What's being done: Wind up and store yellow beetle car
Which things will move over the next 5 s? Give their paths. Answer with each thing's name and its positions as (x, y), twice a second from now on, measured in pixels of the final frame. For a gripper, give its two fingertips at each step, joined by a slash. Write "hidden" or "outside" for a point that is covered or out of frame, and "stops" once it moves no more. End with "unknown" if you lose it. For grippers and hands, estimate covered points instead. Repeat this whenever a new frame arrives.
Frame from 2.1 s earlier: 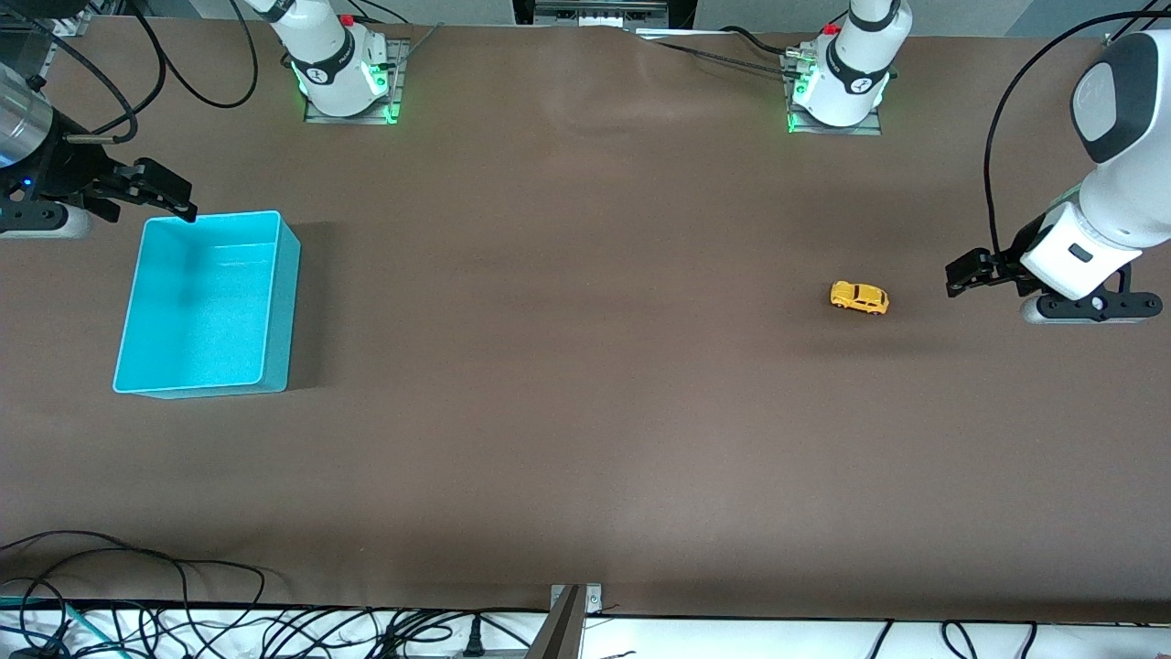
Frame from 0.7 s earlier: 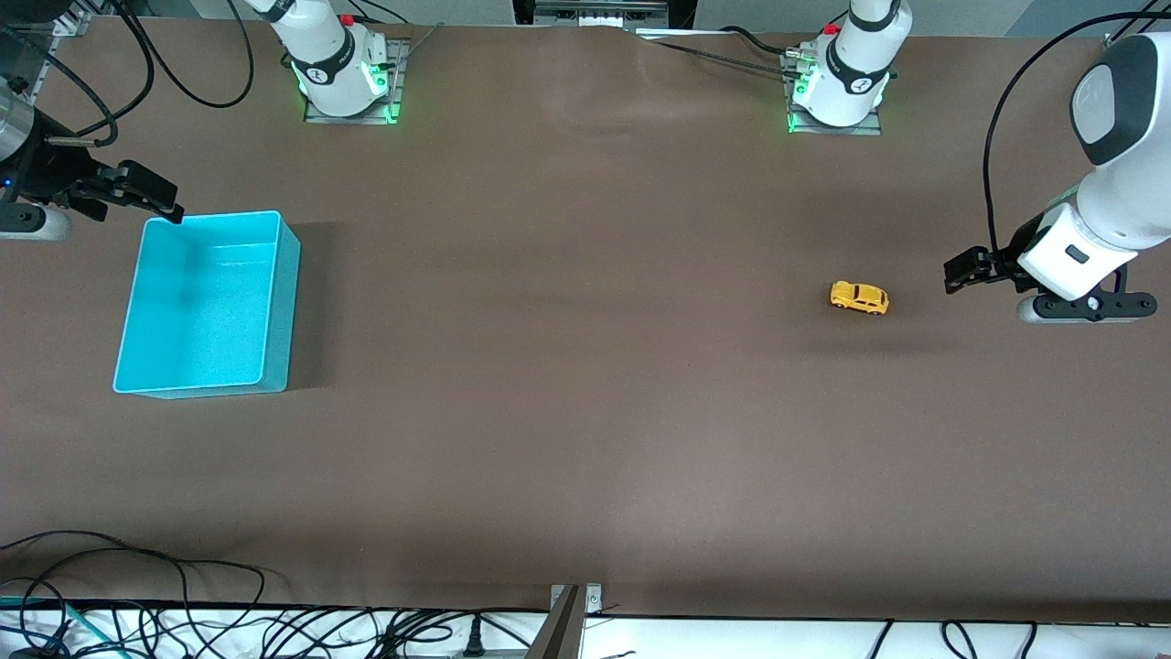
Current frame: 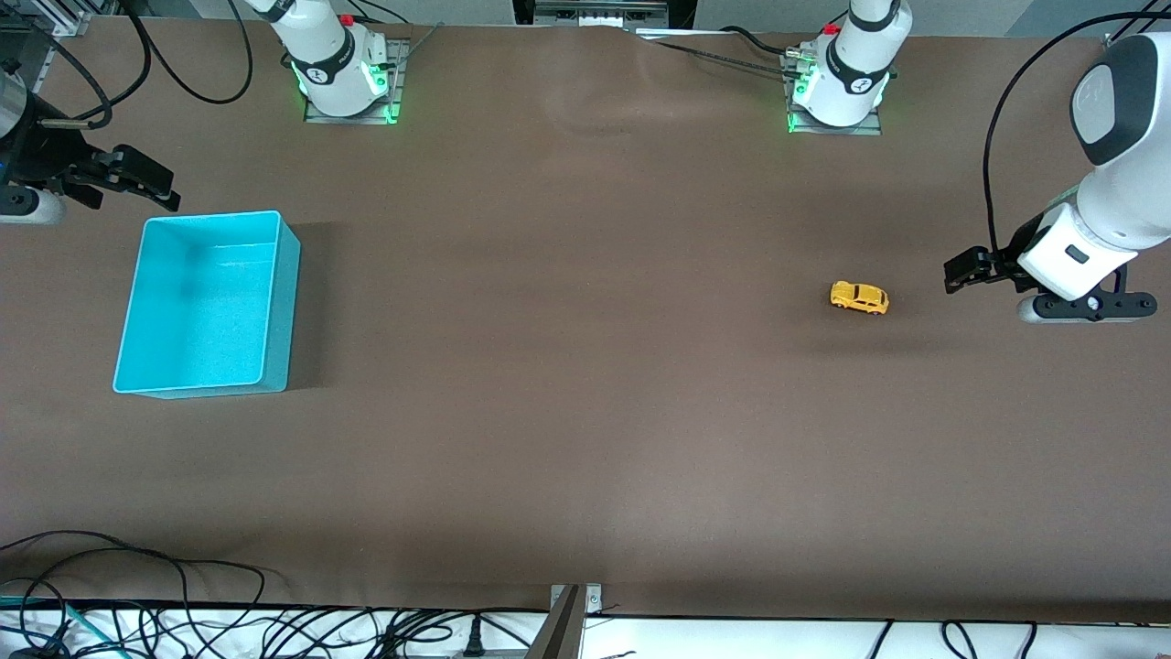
robot's left gripper: (950, 286)/(1015, 285) (950, 286)/(1015, 285) (950, 286)/(1015, 285) (951, 286)/(1015, 285) (951, 287)/(1015, 284) (952, 292)/(1013, 278) (948, 303)/(994, 269) (936, 315)/(965, 269) (912, 338)/(920, 288) (876, 327)/(877, 280) (868, 319)/(868, 274)

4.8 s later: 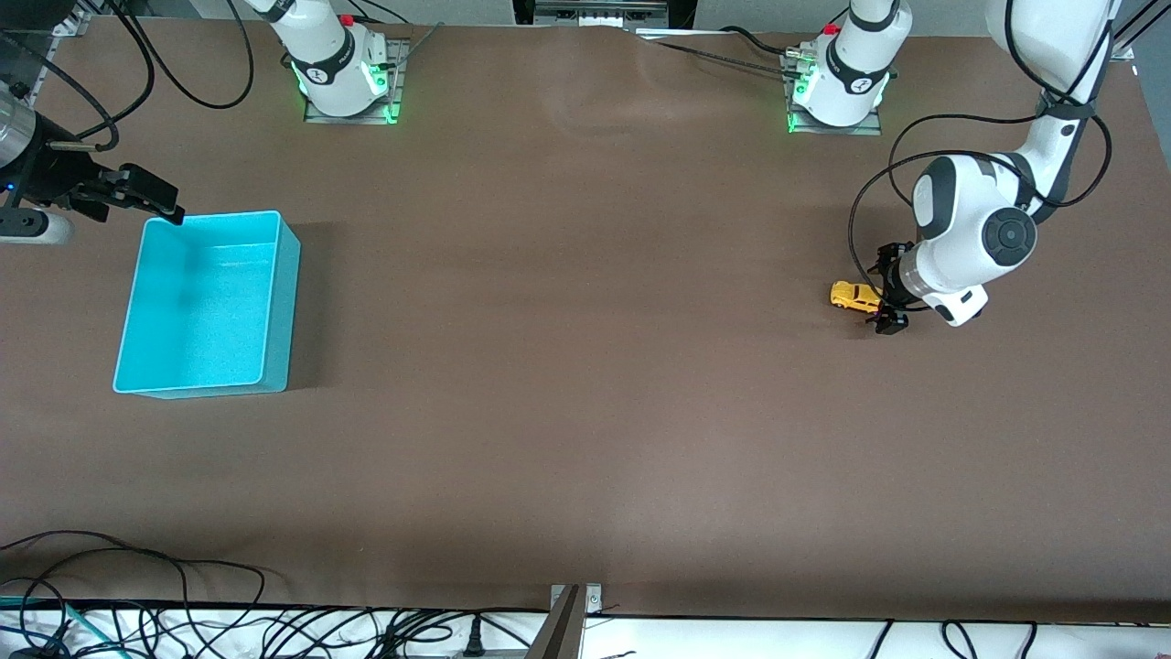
yellow toy beetle car: (860, 297) (860, 297) (859, 297) (852, 297) (824, 295) (805, 291) (813, 291) (839, 293) (876, 295) (900, 297) (907, 297)
robot's left gripper: (870, 321)/(871, 275) (865, 318)/(866, 273) (862, 314)/(863, 276) (859, 307)/(860, 286) (815, 304)/(815, 283) (806, 301)/(805, 279) (812, 301)/(812, 280) (841, 304)/(840, 282) (885, 306)/(883, 285) (904, 308)/(903, 286) (914, 308)/(912, 287)

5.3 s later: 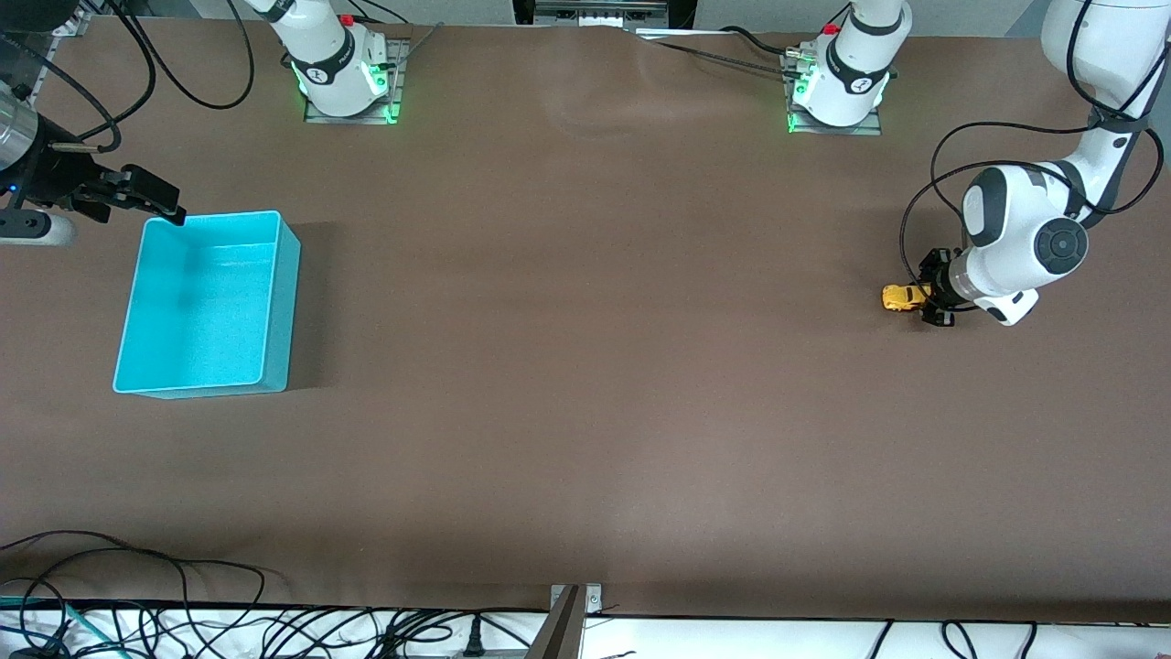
yellow toy beetle car: (911, 298) (911, 298) (909, 297) (875, 295) (749, 290) (544, 288) (444, 288) (345, 289) stops
robot's left gripper: (915, 309)/(913, 287) (915, 309)/(913, 287) (904, 315)/(903, 287) (904, 322)/(903, 282) (906, 324)/(904, 281) (920, 330)/(915, 286) (963, 329)/(954, 279) (999, 339)/(988, 284) (1032, 343)/(1017, 281) (1021, 344)/(1010, 281) (1020, 344)/(1048, 291)
robot's right gripper: (114, 220)/(182, 222) (114, 220)/(182, 222) (114, 220)/(182, 222) (114, 220)/(182, 222) (114, 220)/(182, 222) (114, 220)/(182, 222) (118, 221)/(187, 222) (127, 224)/(197, 221) (130, 223)/(199, 220) (205, 250)/(266, 235) (262, 258)/(309, 225)

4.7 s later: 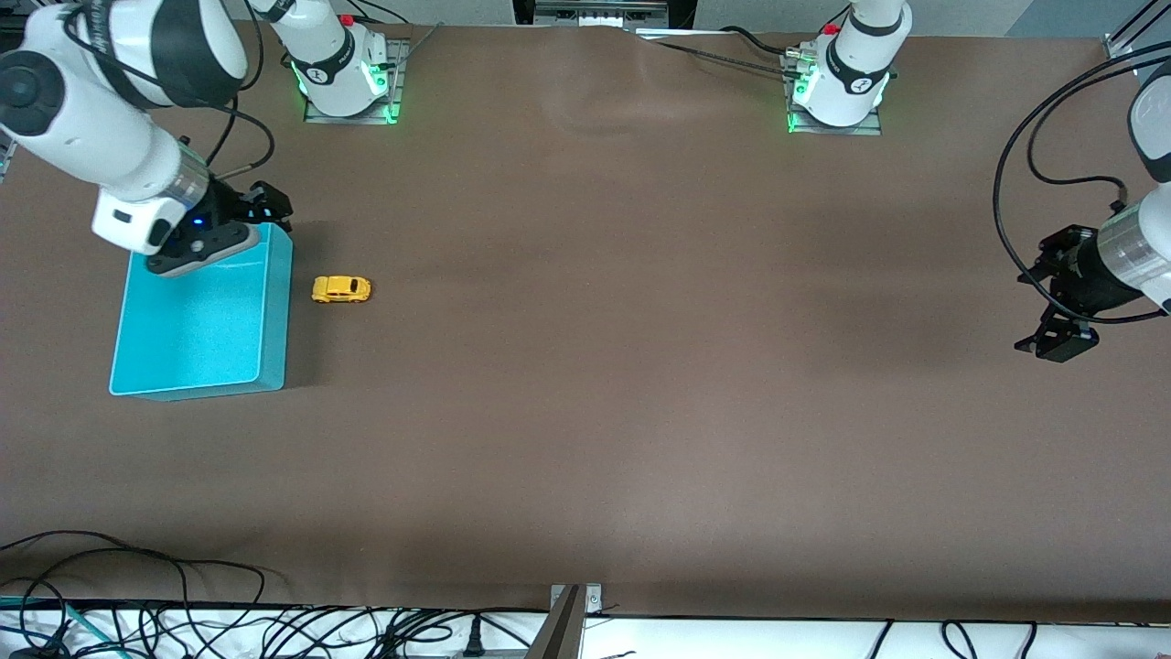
yellow toy beetle car: (342, 289) (342, 289) (342, 289) (342, 289) (342, 289) (342, 289) (342, 289) (335, 295) (312, 272) (270, 250) (229, 234)
robot's left gripper: (1021, 346)/(1023, 284) (1006, 335)/(1054, 297) (1003, 319)/(1070, 304) (1005, 310)/(1078, 306) stops
robot's right gripper: (230, 252)/(286, 229) (282, 268)/(319, 227) (317, 290)/(336, 245) (346, 315)/(355, 272) (330, 317)/(336, 274) (326, 317)/(333, 275) (335, 317)/(341, 277) (330, 306)/(331, 286) (304, 284)/(305, 263) (283, 253)/(280, 230) (222, 250)/(215, 229)

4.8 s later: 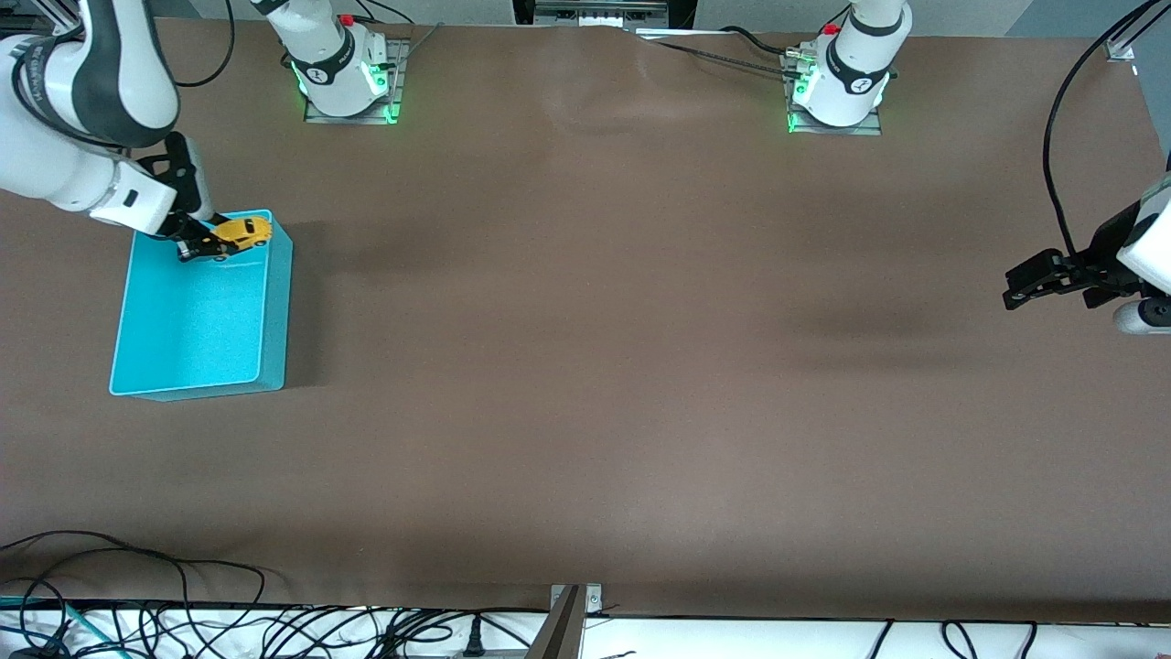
yellow toy beetle car: (241, 234) (203, 234) (193, 238) (180, 256) (185, 269) (199, 275) stops
robot's right gripper: (235, 251)/(230, 229) (199, 250)/(190, 231) (193, 253)/(183, 235) (180, 272)/(170, 254) (184, 286)/(174, 268) (187, 285)/(175, 264) (181, 291)/(161, 252) (154, 283)/(139, 235) (129, 271)/(122, 218) (139, 274)/(160, 217) (166, 276)/(217, 232)

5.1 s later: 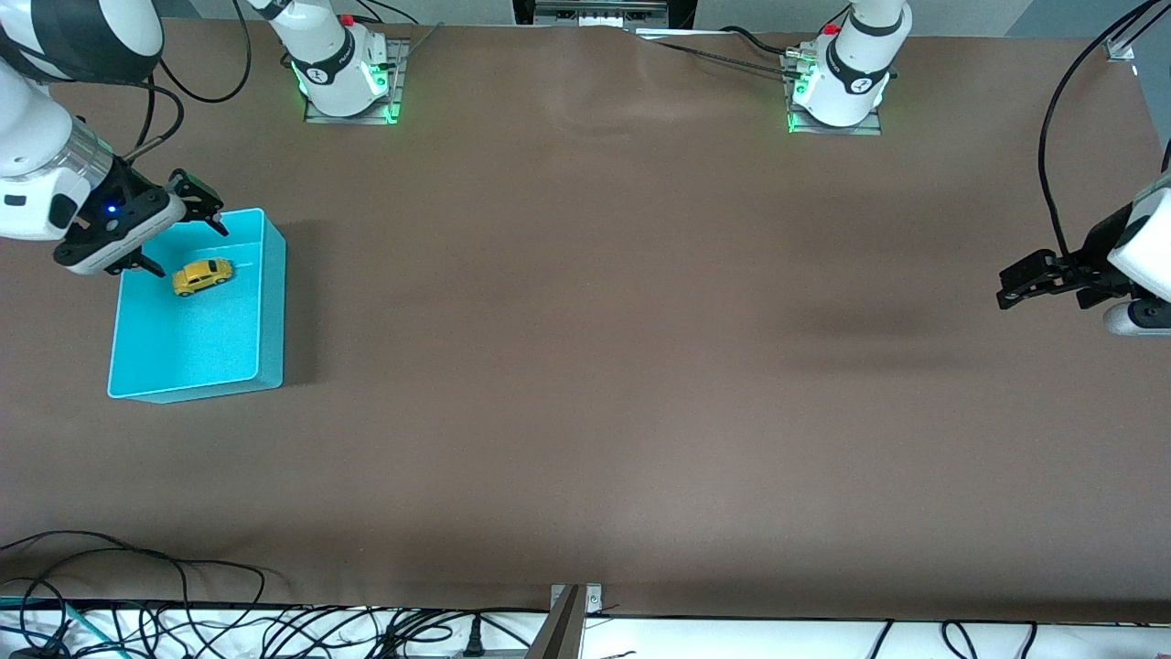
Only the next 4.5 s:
robot's right gripper: (166, 274)/(222, 236) (136, 273)/(204, 253) (164, 262)/(231, 254) (164, 230)/(233, 227) (148, 231)/(219, 229) (116, 231)/(187, 232) (100, 231)/(171, 232) stops

